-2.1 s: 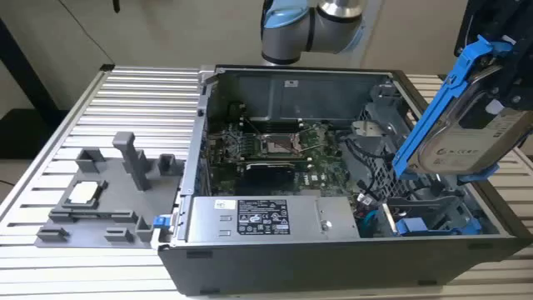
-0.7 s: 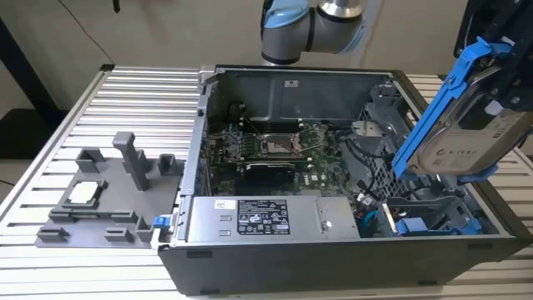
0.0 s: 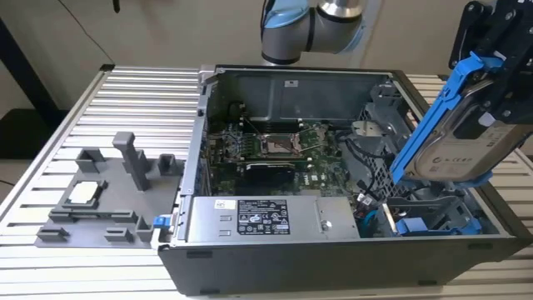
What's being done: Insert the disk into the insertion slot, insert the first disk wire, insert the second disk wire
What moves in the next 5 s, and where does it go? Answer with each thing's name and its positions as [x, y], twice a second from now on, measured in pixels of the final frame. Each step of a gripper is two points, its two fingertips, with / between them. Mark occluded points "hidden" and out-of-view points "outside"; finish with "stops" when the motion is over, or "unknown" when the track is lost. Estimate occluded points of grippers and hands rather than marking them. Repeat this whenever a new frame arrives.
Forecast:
hard disk in blue caddy: [461, 130] [462, 139] [463, 147] [462, 152] [460, 158] [455, 165] [450, 170] [447, 175] [443, 179] [440, 184] [437, 188]
gripper: [451, 120]/[464, 135] [452, 128]/[465, 143] [454, 135]/[467, 151] [455, 141]/[468, 156] [452, 147]/[464, 163] [449, 153]/[460, 168] [445, 158]/[456, 174] [444, 163]/[455, 178] [440, 166]/[450, 181] [436, 170]/[446, 185] [433, 174]/[442, 189]

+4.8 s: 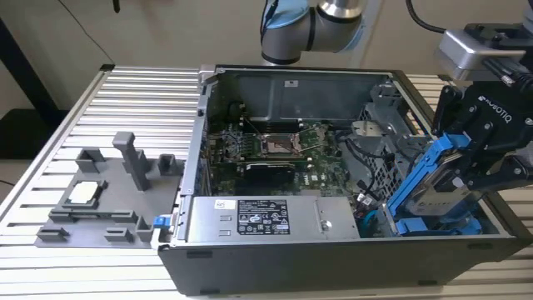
hard disk in blue caddy: [438, 187] [435, 191] [432, 195] [428, 203] [425, 212] [421, 220] [418, 227] stops
gripper: [434, 172]/[444, 187] [431, 177]/[440, 192] [428, 181]/[437, 196] [427, 181]/[437, 196] [427, 181]/[437, 196] [431, 172]/[444, 192] [436, 166]/[450, 187] [446, 165]/[460, 185] [456, 161]/[471, 181] stops

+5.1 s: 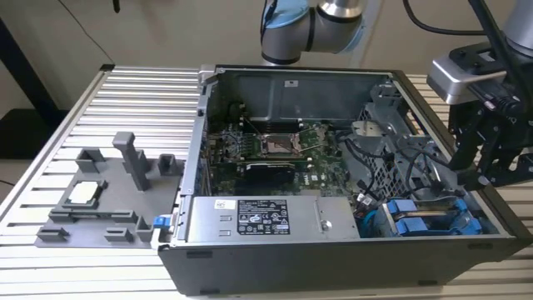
gripper: [458, 166]/[474, 185] [459, 168]/[475, 186] [462, 167]/[478, 186] [462, 167]/[478, 185] [464, 170]/[476, 183] [467, 173]/[472, 179] [467, 174]/[472, 179] [466, 174]/[471, 180] [461, 177]/[465, 182] stops

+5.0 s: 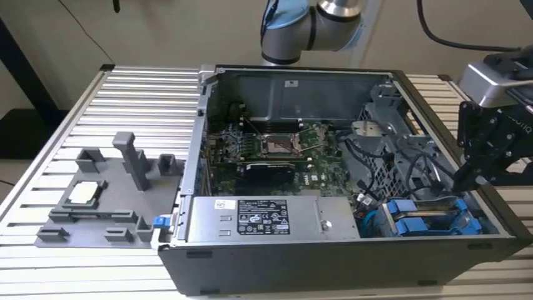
gripper: [462, 179]/[467, 184] [458, 181]/[462, 186] [453, 183]/[457, 189] [448, 185]/[452, 190] [445, 189]/[449, 194] [447, 191]/[451, 196] [447, 191]/[450, 197] [446, 192]/[450, 197] [446, 192]/[450, 198] stops

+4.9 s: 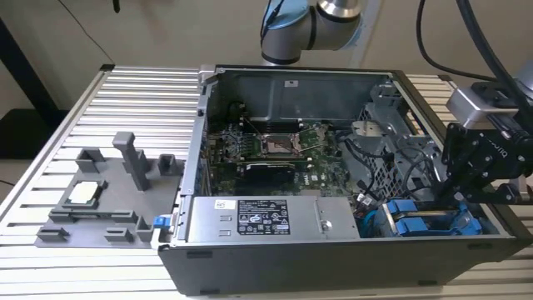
gripper: [443, 195]/[447, 201] [443, 195]/[447, 201] [442, 193]/[448, 203] [441, 193]/[448, 203] [443, 192]/[449, 202] [443, 191]/[450, 201] [446, 188]/[452, 198] stops

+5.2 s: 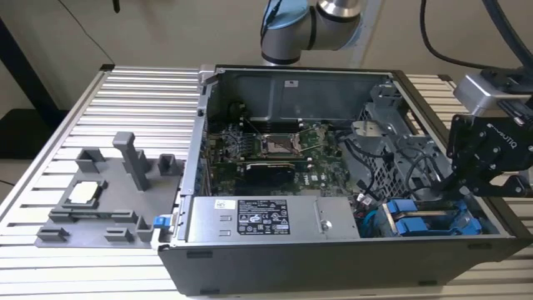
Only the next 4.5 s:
gripper: [446, 190]/[450, 195] [440, 194]/[443, 199] [440, 193]/[444, 198] [439, 193]/[443, 199] [438, 193]/[442, 199] [438, 195]/[442, 200] [438, 200]/[442, 206] [437, 203]/[441, 208] [437, 203]/[441, 209] [441, 195]/[447, 205]

